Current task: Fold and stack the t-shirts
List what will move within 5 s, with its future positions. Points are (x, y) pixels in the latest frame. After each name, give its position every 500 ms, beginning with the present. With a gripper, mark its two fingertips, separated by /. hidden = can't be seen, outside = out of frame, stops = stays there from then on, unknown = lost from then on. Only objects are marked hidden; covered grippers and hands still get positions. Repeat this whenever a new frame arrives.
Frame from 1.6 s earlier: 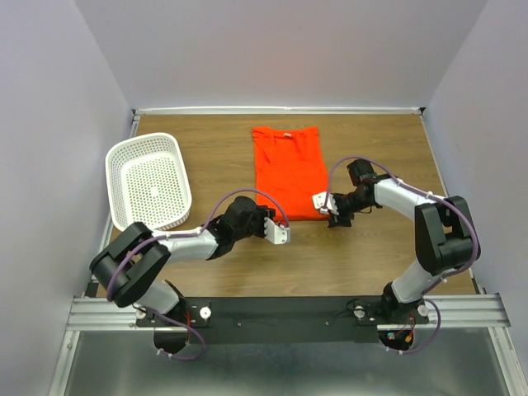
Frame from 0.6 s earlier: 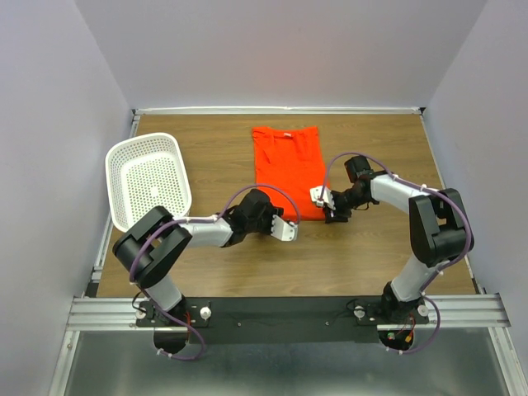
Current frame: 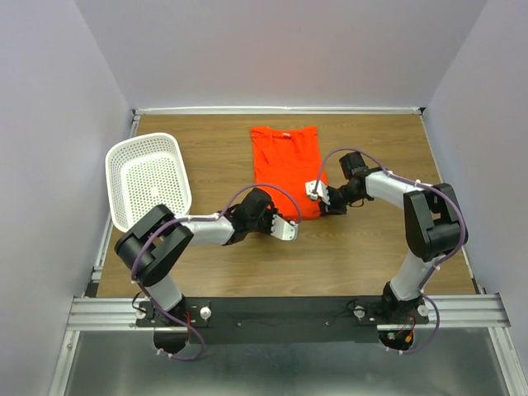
orange t-shirt: (288, 173) (286, 172) (284, 171) (282, 163) (278, 150) (283, 171) (290, 200) (296, 225) (298, 230) (297, 220) (292, 214)
robot's left gripper: (269, 215)/(269, 215) (270, 214)/(270, 214) (270, 207)/(270, 207) (256, 156)/(256, 156) (251, 130)/(251, 130) (257, 147)/(257, 147) (282, 209)/(282, 209) (294, 245)/(294, 245) (289, 248)/(289, 248) (266, 212)/(266, 212) (259, 209)/(259, 209)
robot's right gripper: (320, 215)/(320, 213) (319, 202)/(319, 202) (314, 174)/(314, 174) (301, 132)/(301, 132) (292, 115)/(292, 115) (299, 136)/(299, 136) (318, 191)/(318, 191) (335, 215)/(335, 215) (330, 213)/(330, 213) (306, 170)/(306, 170) (291, 168)/(291, 168)

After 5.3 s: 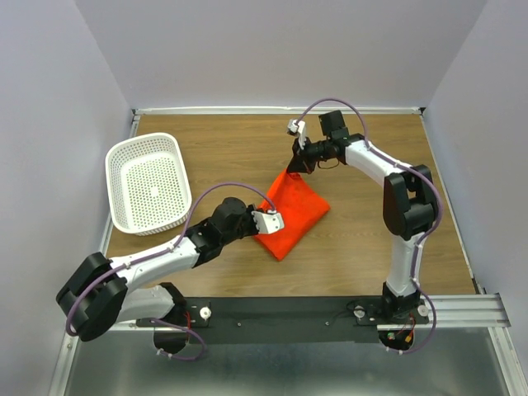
robot's left gripper: (258, 214)/(258, 214) (253, 212)/(253, 212) (229, 198)/(238, 209) (239, 174)/(257, 182) (255, 216)/(255, 216) (251, 220)/(251, 220) (238, 215)/(238, 215) (236, 207)/(239, 206) (246, 216)/(249, 216) (246, 225)/(246, 225) (241, 214)/(245, 214)
robot's right gripper: (287, 170)/(287, 170) (284, 169)/(284, 169) (279, 157)/(290, 147) (307, 172)/(315, 165) (304, 193)/(305, 192) (310, 197)/(311, 197) (314, 191)/(320, 189) (319, 189)/(331, 184) (317, 197)/(327, 194) stops

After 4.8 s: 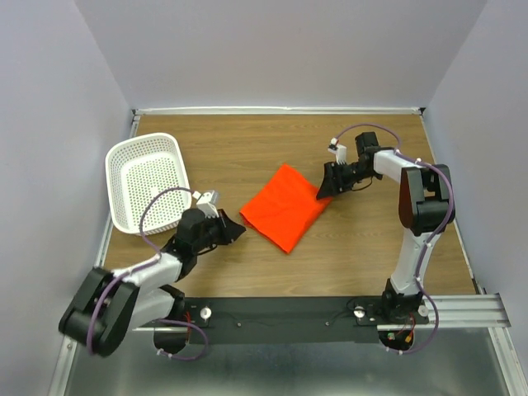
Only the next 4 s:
orange t-shirt: (286, 207) (286, 208) (285, 208) (283, 209) (327, 190) (373, 170) (388, 164) stops
robot's left gripper: (244, 227)/(245, 227) (246, 212)/(248, 212) (238, 209)/(244, 209) (215, 191)/(225, 191) (219, 197)/(228, 198) (221, 198)/(230, 199) (221, 196)/(231, 197) (186, 157)/(215, 157) (158, 169)/(191, 170)
robot's right gripper: (316, 198)/(325, 195) (316, 198)/(324, 196) (315, 197)/(324, 196) (317, 201)/(318, 201) (357, 185)/(357, 185) (416, 168)/(416, 168) (427, 160)/(438, 159) (376, 164)/(400, 150) (409, 159)/(439, 165)

